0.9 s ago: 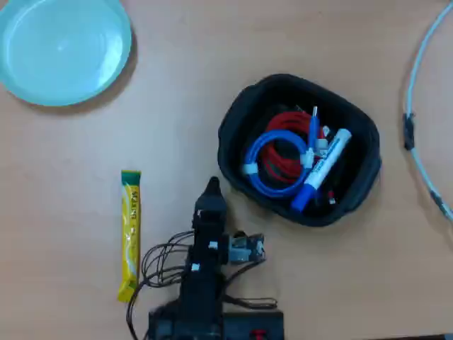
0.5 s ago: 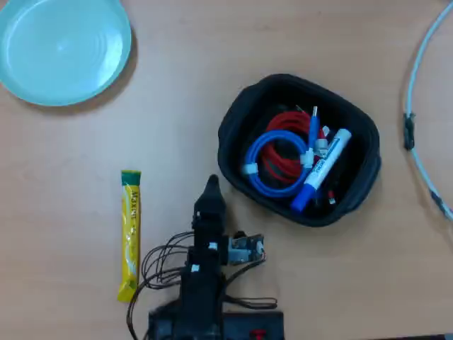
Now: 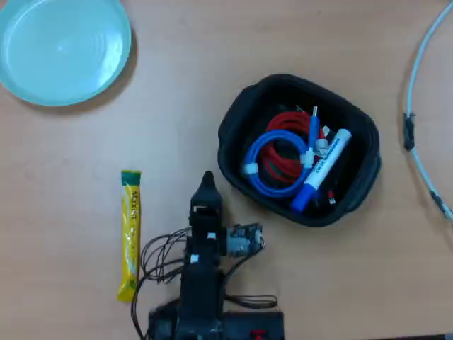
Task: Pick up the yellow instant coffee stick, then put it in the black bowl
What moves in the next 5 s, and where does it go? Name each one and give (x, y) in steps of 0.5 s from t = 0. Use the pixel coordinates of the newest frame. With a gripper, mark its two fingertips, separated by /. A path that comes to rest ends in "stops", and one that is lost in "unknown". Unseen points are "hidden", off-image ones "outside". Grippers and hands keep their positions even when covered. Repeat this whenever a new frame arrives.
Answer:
yellow instant coffee stick: (130, 236) (130, 236) (130, 236) (130, 236) (130, 236) (130, 236) (124, 237) (130, 235) (132, 230) (122, 206) (147, 169)
gripper: (200, 190)/(199, 228) (174, 198)/(190, 236) (148, 200)/(178, 230) (119, 227)/(159, 236) (109, 248)/(149, 246) (115, 252)/(148, 249) (120, 251)/(136, 248) (132, 248)/(135, 248) (129, 241)/(132, 242) (106, 220)/(109, 222) (139, 178)/(141, 181)

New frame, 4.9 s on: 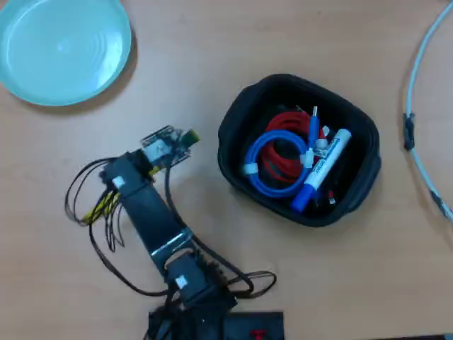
yellow instant coffee stick: (139, 177) (175, 135) (234, 131) (286, 142) (295, 145) (300, 143) (299, 136) stops
gripper: (133, 188)/(136, 190) (163, 139)/(164, 143) (224, 131)/(224, 134) (272, 138)/(271, 141) (285, 146)/(283, 149) (288, 141)/(287, 143) (292, 132)/(285, 146) (283, 121)/(277, 137) (224, 141)/(223, 158) (197, 172)/(196, 193) (196, 210)/(194, 230)

